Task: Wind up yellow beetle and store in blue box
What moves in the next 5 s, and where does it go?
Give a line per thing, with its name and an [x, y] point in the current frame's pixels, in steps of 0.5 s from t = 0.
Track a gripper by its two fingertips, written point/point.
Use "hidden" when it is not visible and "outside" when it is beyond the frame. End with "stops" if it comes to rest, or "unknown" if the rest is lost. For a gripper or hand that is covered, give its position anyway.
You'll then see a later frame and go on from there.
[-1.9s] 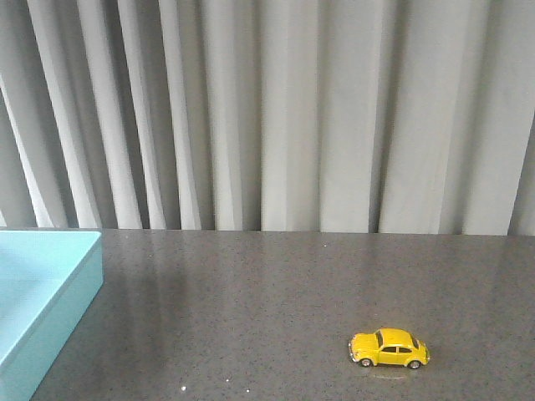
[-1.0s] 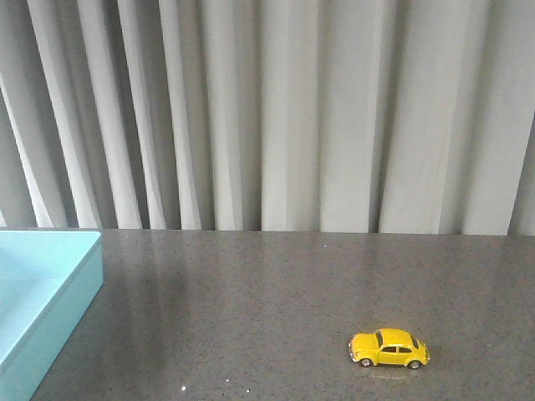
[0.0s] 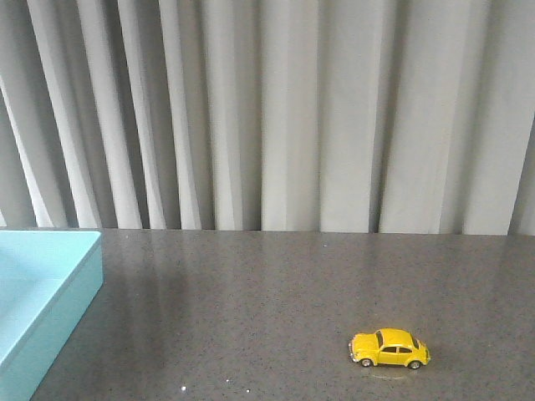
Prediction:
yellow toy beetle car: [390, 348] [390, 348] [390, 348] [390, 348] [390, 348] [390, 348] [390, 348] [390, 348] [388, 349] [395, 349] [414, 348]
robot's right gripper: outside outside outside outside [496, 387]/outside [420, 335]/[463, 334] [387, 327]/[425, 328] [380, 343]/[416, 344] [379, 345]/[415, 346] [376, 346]/[412, 346] [400, 343]/[436, 347]

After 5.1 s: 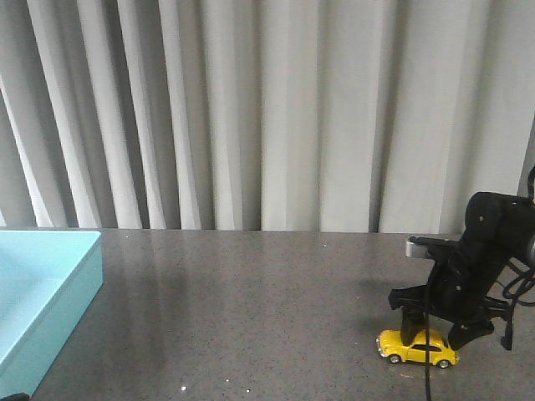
yellow toy beetle car: [417, 348] [475, 348] [491, 347] [398, 342] [205, 336] [127, 333] [125, 333] [125, 333] [125, 333] [123, 324] [117, 300]
robot's left gripper: outside outside outside outside outside outside [75, 287]/[99, 324] [127, 296]/[137, 324] [129, 320]/[137, 346] [130, 329]/[136, 348] [103, 250]/[116, 267]
robot's right gripper: [409, 343]/[446, 347] [477, 343]/[514, 347] [503, 339]/outside [502, 255]/outside [527, 350]/outside outside stops

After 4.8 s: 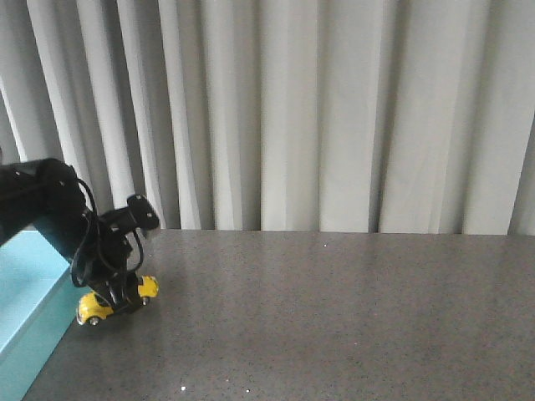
yellow toy beetle car: [117, 300] hidden hidden [0, 313] [1, 324] stops
robot's left gripper: [126, 288]/[135, 306] outside/[25, 229] outside outside/[7, 315] outside/[13, 318] outside outside outside outside outside outside

